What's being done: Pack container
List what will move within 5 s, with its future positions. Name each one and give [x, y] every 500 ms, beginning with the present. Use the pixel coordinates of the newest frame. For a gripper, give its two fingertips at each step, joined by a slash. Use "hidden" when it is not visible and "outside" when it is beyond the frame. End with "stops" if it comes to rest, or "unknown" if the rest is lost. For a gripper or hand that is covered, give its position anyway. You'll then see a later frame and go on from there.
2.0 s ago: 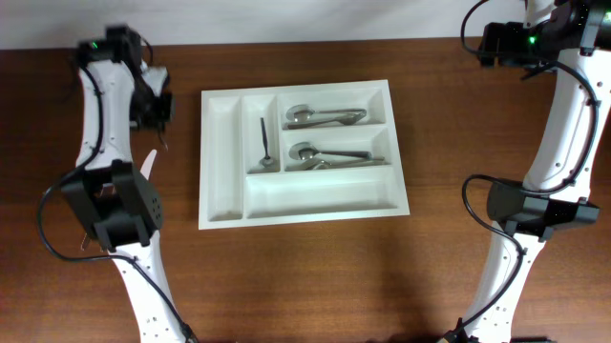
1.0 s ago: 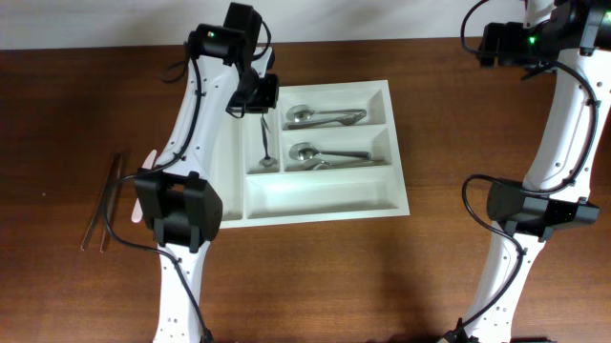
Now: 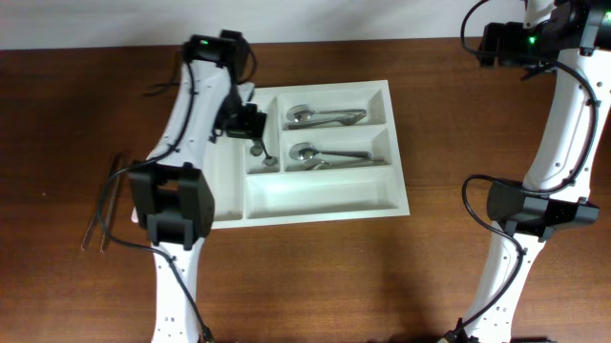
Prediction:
white plastic knife: [143, 185] hidden [143, 185] [143, 185] [143, 185] [143, 185] [143, 185] [150, 185] [152, 186] [139, 149] [210, 132]
robot's left gripper: [216, 141]/[256, 144] [168, 126]/[216, 127] [155, 150]/[206, 150] [129, 203]/[182, 195] [122, 202]/[168, 193] [131, 188]/[174, 189] [137, 191]/[175, 191] [146, 189]/[169, 189] [155, 191]/[158, 190] [143, 149]/[146, 149] [211, 134]/[215, 134]

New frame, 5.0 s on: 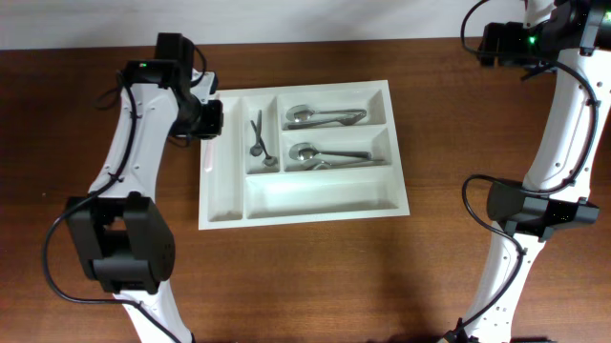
white plastic knife: [210, 132] [217, 145] [226, 153] [230, 156] [230, 156] [230, 156] [230, 156] [230, 156] [230, 156] hidden hidden
long metal tongs: hidden [106, 201] [106, 201] [106, 201] [106, 201] [106, 201] [113, 201] [117, 193] [133, 156] [219, 149] [305, 143]
robot's left gripper: [211, 134]/[215, 134] [212, 140]/[225, 139] [176, 139]/[195, 138] [80, 157]/[117, 150] [82, 162]/[123, 160] [110, 178]/[147, 179] [119, 179]/[141, 179] [126, 179]/[133, 179] [120, 117]/[127, 117] [239, 92]/[245, 94] [316, 117]/[321, 120]

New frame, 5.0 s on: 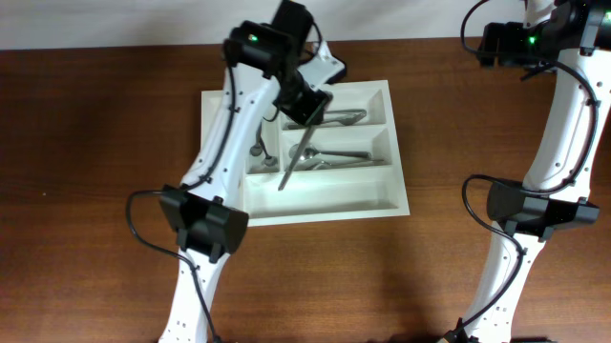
long metal tongs: [305, 143] [304, 150] [296, 173] [303, 196] [310, 203] stops
robot's left gripper: [316, 117]/[321, 120] [320, 130]/[323, 135] [314, 161]/[316, 166] [316, 162]/[320, 173] [322, 158]/[329, 178] [192, 82]/[234, 94] [131, 92]/[178, 92] stops
robot's right gripper: [479, 53]/[529, 58] [479, 53]/[529, 58] [479, 53]/[529, 58] [479, 53]/[529, 58] [479, 53]/[529, 58] [479, 53]/[529, 58] [479, 53]/[529, 58] [479, 53]/[529, 58] [484, 42]/[538, 45] [543, 121]/outside [574, 233]/outside

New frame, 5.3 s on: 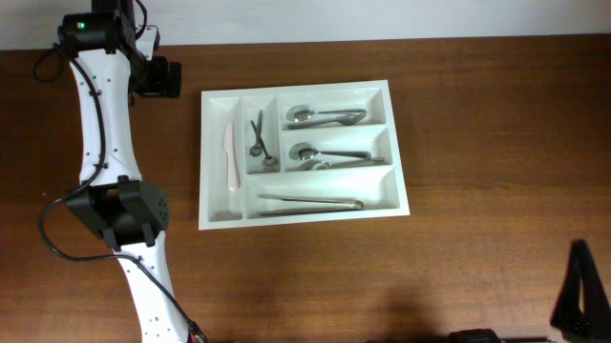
robot's left gripper: [131, 93]/[179, 93] [131, 93]/[179, 93] [131, 93]/[179, 93] [131, 93]/[179, 93] [131, 93]/[179, 93] [131, 93]/[179, 93] [132, 91]/[180, 91] [38, 66]/[133, 76] outside/[105, 247] [104, 230]/[175, 232] [142, 230]/[200, 233]
robot's right gripper: [573, 228]/outside [497, 204]/[580, 194] [438, 203]/[498, 194] [424, 208]/[475, 200] stops

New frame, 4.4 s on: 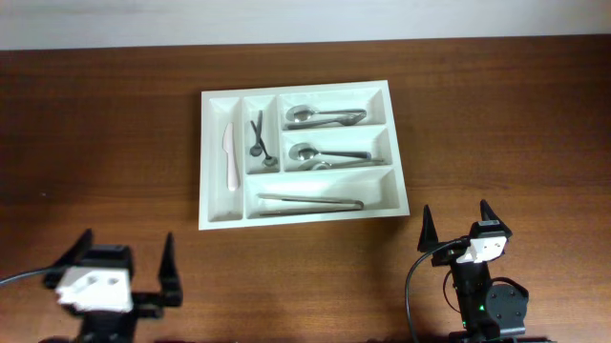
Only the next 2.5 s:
robot's left gripper: [95, 231]/[170, 234] [138, 229]/[197, 232] [156, 231]/[209, 233] [155, 230]/[206, 230] stops

